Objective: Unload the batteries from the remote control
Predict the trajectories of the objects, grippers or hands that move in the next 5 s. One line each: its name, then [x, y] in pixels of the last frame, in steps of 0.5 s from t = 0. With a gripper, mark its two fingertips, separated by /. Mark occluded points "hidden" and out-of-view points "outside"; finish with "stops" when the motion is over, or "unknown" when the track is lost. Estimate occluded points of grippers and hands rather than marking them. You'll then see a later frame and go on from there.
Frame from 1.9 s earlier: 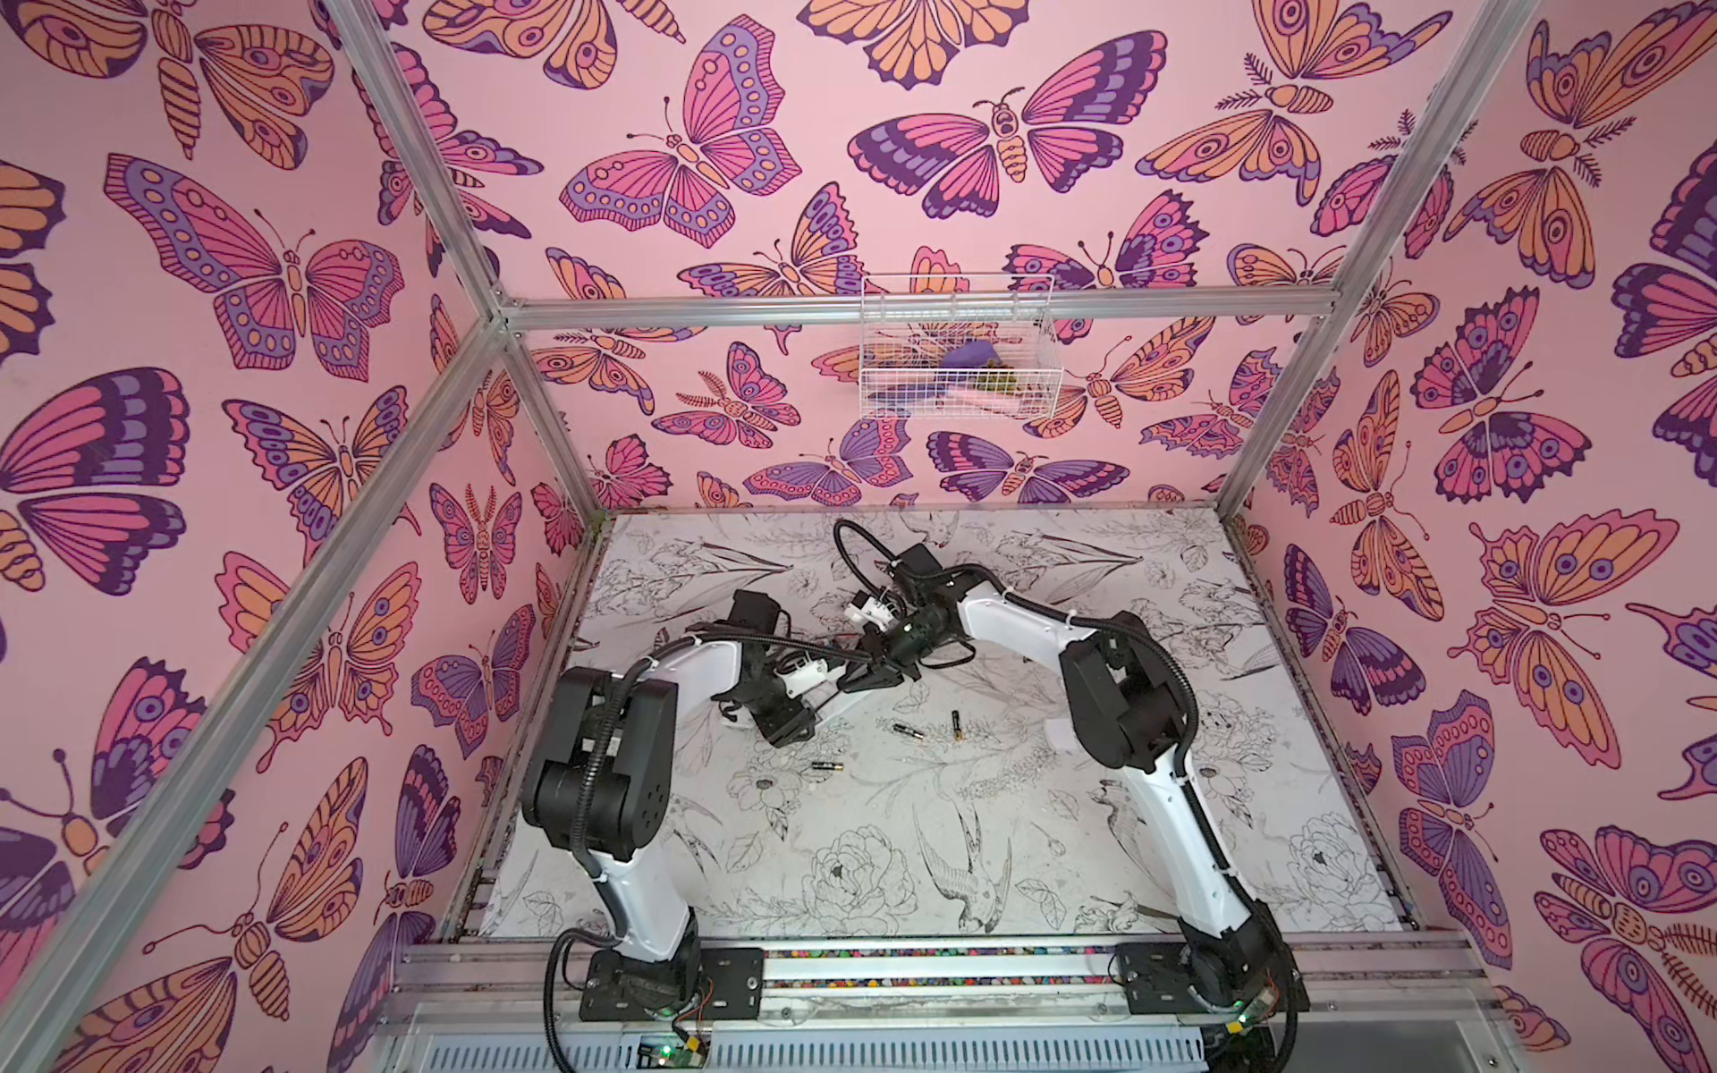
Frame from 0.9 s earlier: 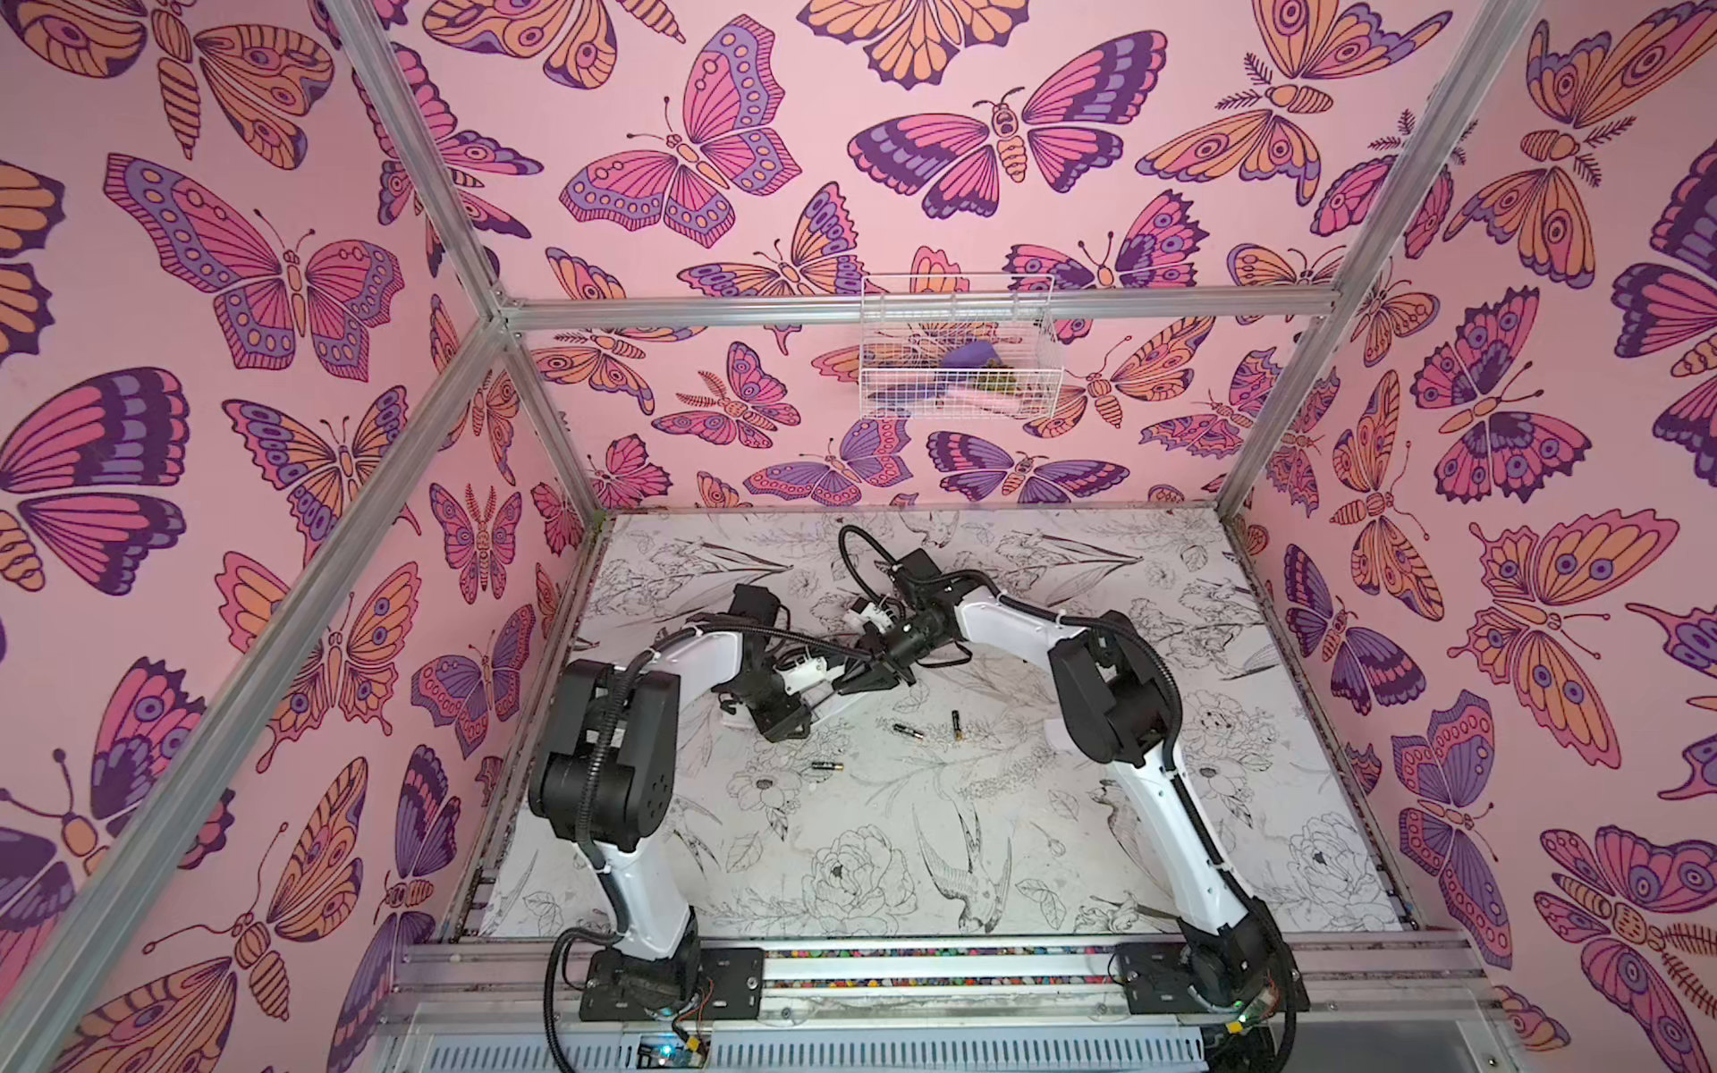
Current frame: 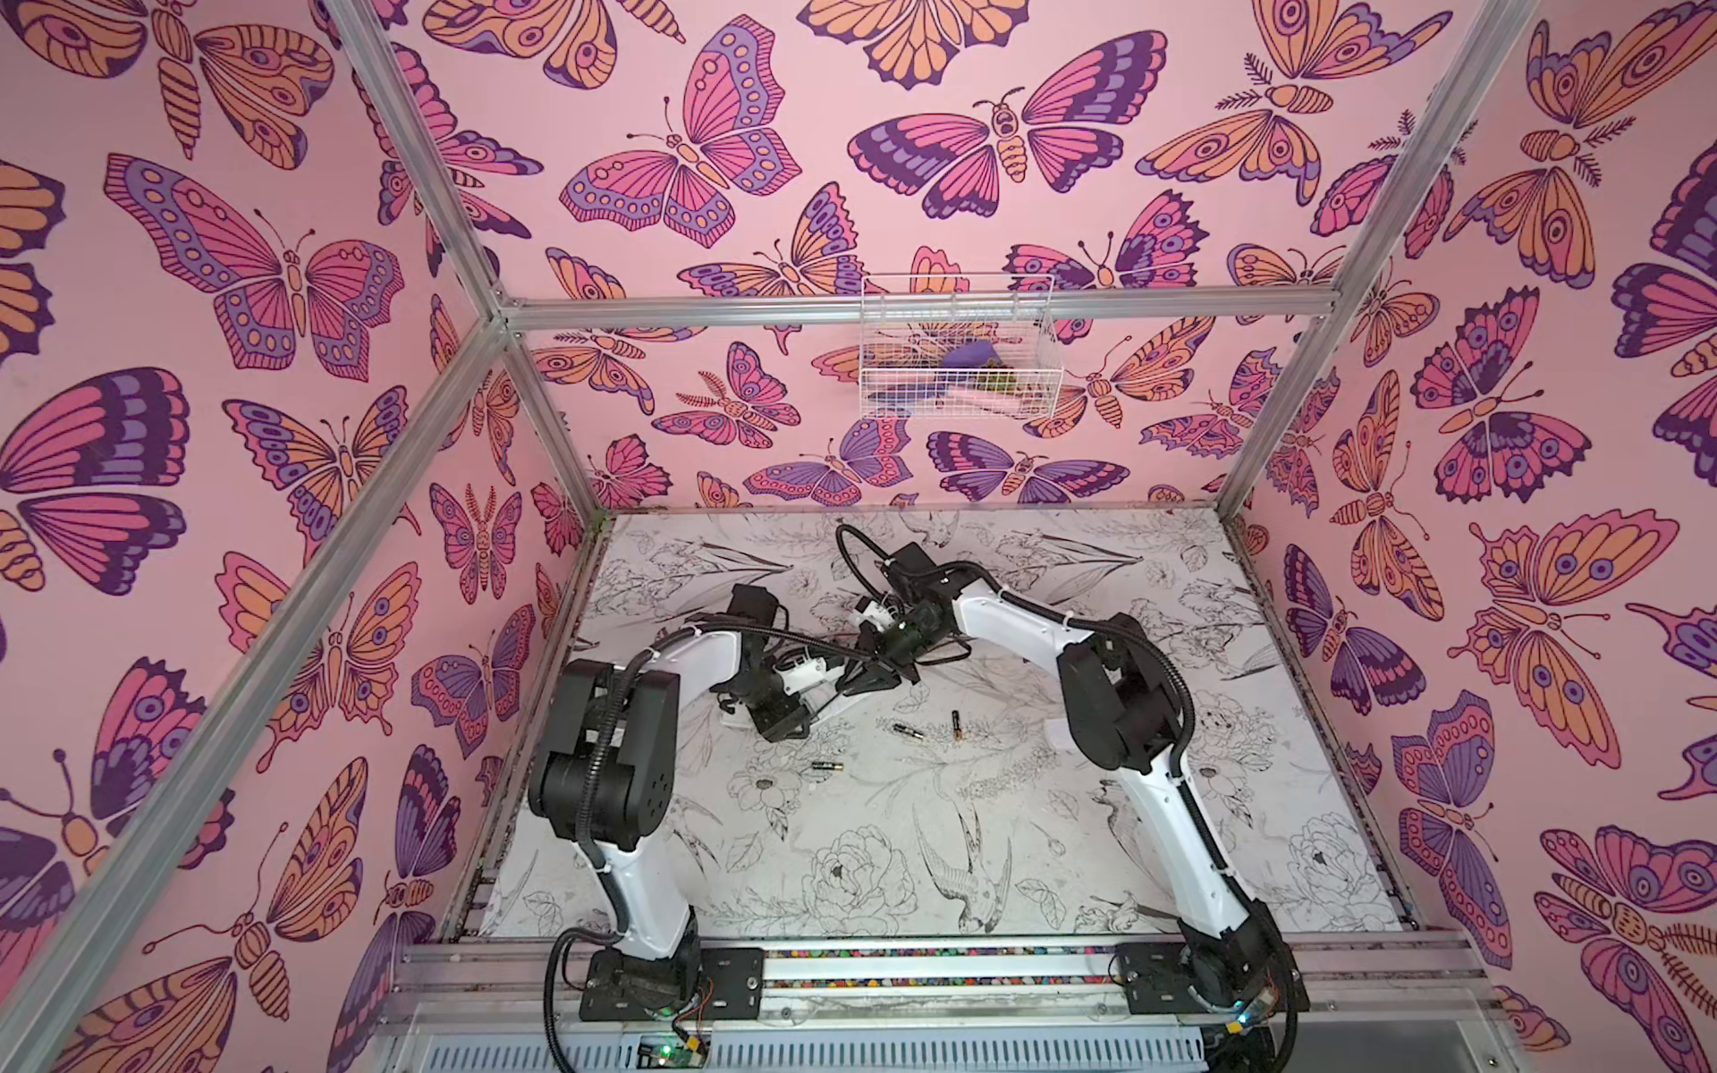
white remote control: [826, 697] [824, 697] [821, 697] [817, 700] [843, 734] [840, 758] stops
black and gold battery: [907, 730] [907, 730] [907, 730] [907, 730] [933, 758] [978, 810] [1022, 864] [1057, 905] [1037, 893] [978, 847] [944, 822]
black and gold battery: [824, 765] [824, 765] [824, 765] [824, 765] [824, 765] [817, 782] [794, 799] stops
clear-handled screwdriver: [826, 697] [820, 693] [820, 694] [825, 701] [820, 716] [833, 706] [961, 761] [1059, 860] [1057, 868] [1005, 790] [991, 738]
right gripper: [834, 687]/[842, 695] [830, 680]/[838, 691] [831, 679]/[839, 689] [832, 687]/[842, 696] [825, 702]/[836, 710] [843, 693]/[851, 701] [968, 743]/[978, 751] [1056, 841]/[1070, 844] [1054, 847]/[1069, 849] [1016, 770]/[1025, 779] [1014, 722]/[1018, 735]

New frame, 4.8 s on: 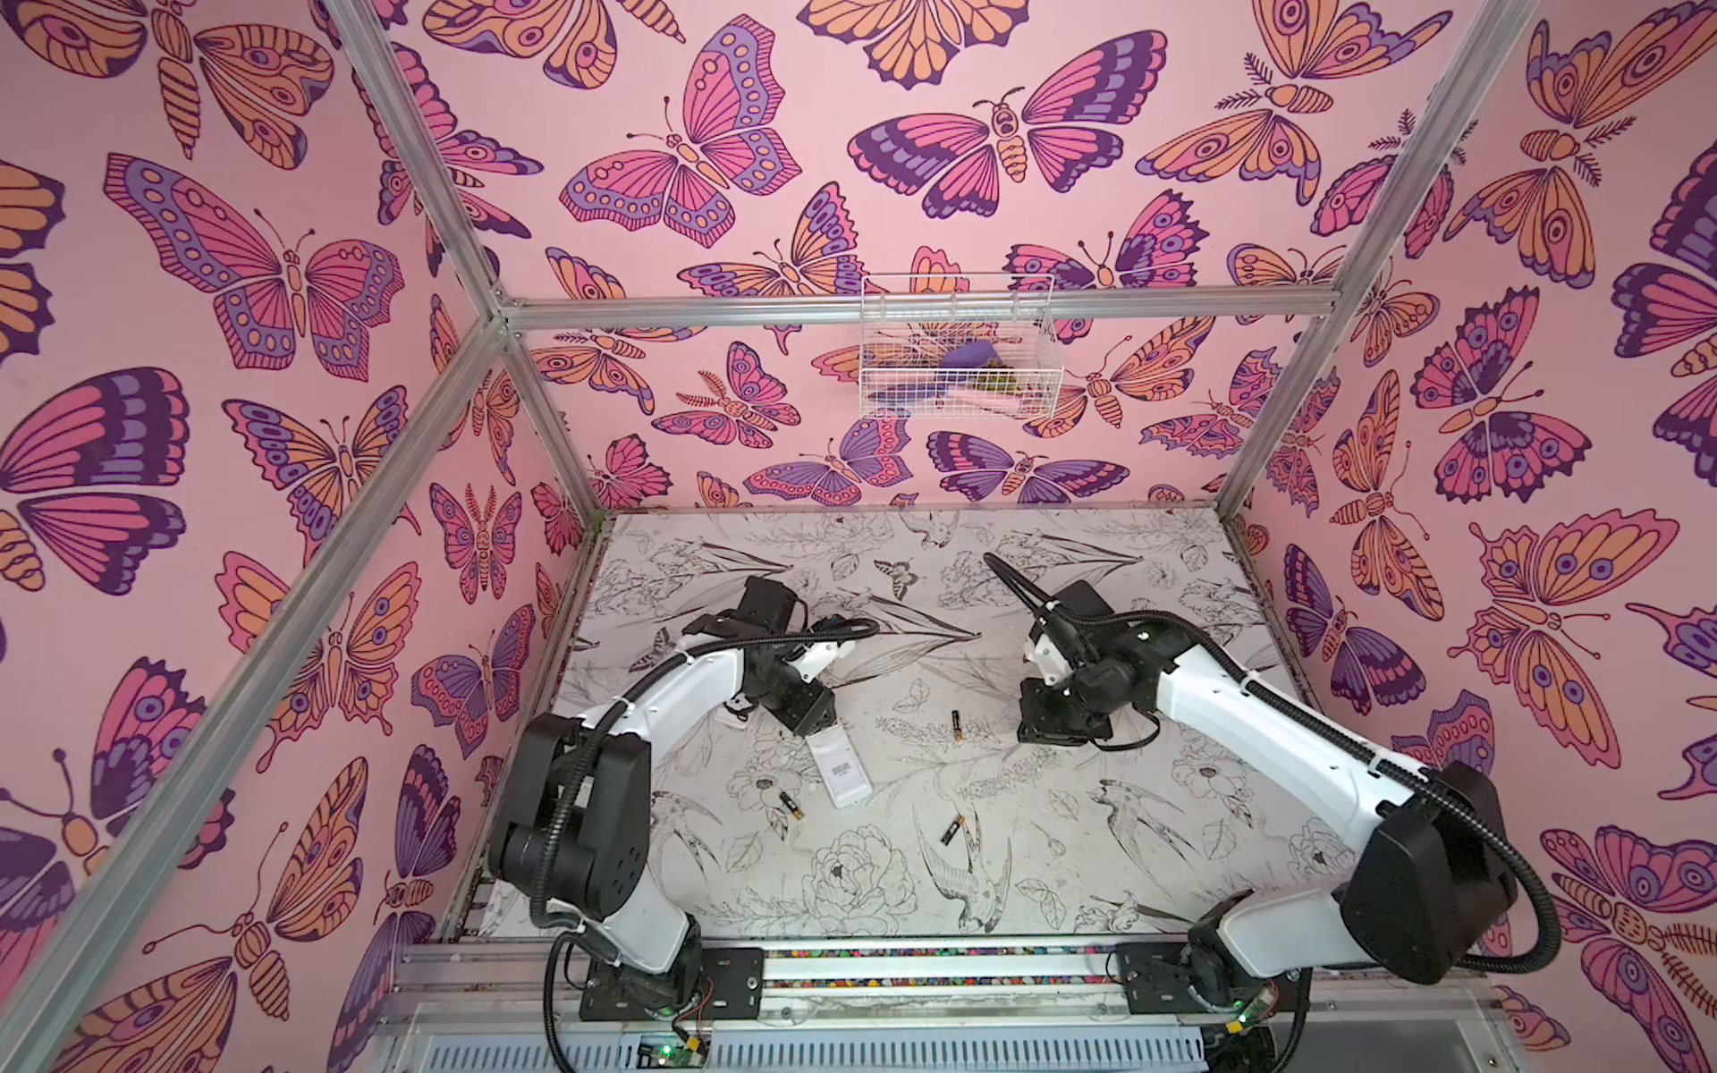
black and gold battery: [952, 829] [931, 813] stops
left gripper: [834, 711]/[813, 732] [834, 711]/[816, 732] [842, 708]/[821, 732] [845, 692]/[826, 716] [846, 699]/[827, 723] [847, 707]/[828, 731] [849, 709]/[831, 733] [853, 705]/[834, 730] [857, 702]/[838, 726] [861, 700]/[842, 722] [878, 699]/[859, 720]

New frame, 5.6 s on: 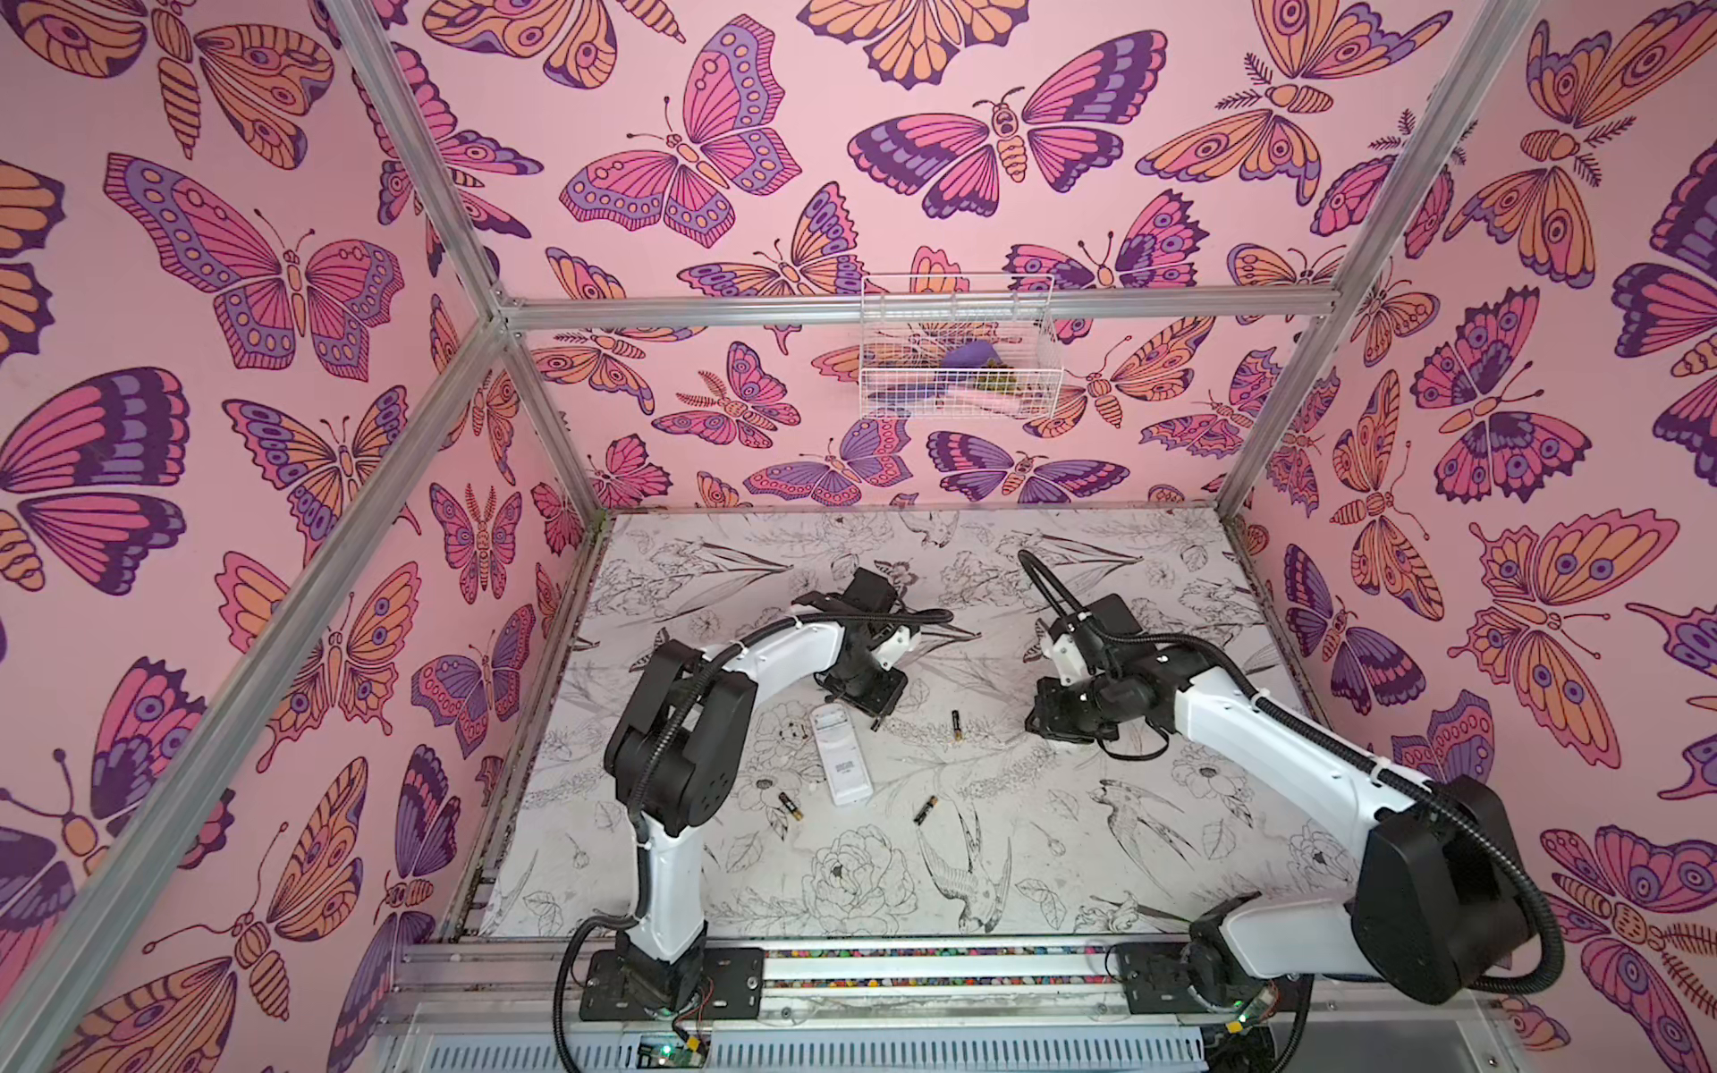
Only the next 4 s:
clear-handled screwdriver: [1003, 735] [1003, 689] [1006, 657] [1012, 671] [1005, 683] [958, 690] stops
left gripper: [899, 697]/[880, 719] [899, 703]/[880, 724] [864, 665]/[845, 689] [810, 659]/[797, 688] [765, 650]/[758, 683] [756, 634]/[754, 672] [755, 653]/[753, 692] [754, 673]/[752, 712] [754, 684]/[751, 724]
right gripper: [1025, 722]/[1033, 732] [1022, 681]/[1030, 695] [1020, 649]/[1025, 665] [1020, 651]/[1026, 671] [1020, 649]/[1026, 676] [1029, 640]/[1028, 678] [1062, 648]/[1060, 687] [1096, 655]/[1092, 697] [1116, 660]/[1111, 703]

